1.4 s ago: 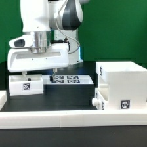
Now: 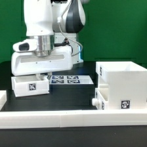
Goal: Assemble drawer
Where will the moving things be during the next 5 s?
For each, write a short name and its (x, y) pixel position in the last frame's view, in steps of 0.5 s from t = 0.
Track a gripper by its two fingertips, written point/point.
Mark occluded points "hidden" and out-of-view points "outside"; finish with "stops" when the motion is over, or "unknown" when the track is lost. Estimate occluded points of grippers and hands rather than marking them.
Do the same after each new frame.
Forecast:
white drawer with knob: (31, 85) (53, 82) (59, 81) (65, 82) (68, 83) (71, 81) (77, 82) (82, 84) (85, 85) (87, 86) (90, 87)
gripper: (44, 86)/(45, 85) (66, 81)/(67, 81) (68, 80)/(69, 80) (66, 81)/(66, 81) (64, 81)/(64, 80) (64, 79)/(64, 78) (65, 79)/(66, 79) (73, 82)/(73, 82) (74, 83)/(74, 83) (76, 84)/(76, 84) (81, 84)/(81, 84)

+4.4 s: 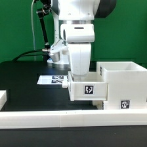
white drawer with knob: (87, 86) (89, 87) (95, 87) (96, 87) (96, 87) (96, 87) (99, 87) (105, 87) (111, 87) (112, 87) (113, 87)
gripper: (76, 84)/(76, 83) (79, 84)/(79, 84) (85, 84)/(84, 84) (87, 85)/(85, 81) (83, 71)/(80, 65) (72, 69)/(70, 64) (61, 84)/(59, 76) (73, 94)/(70, 85) (91, 94)/(88, 84) stops

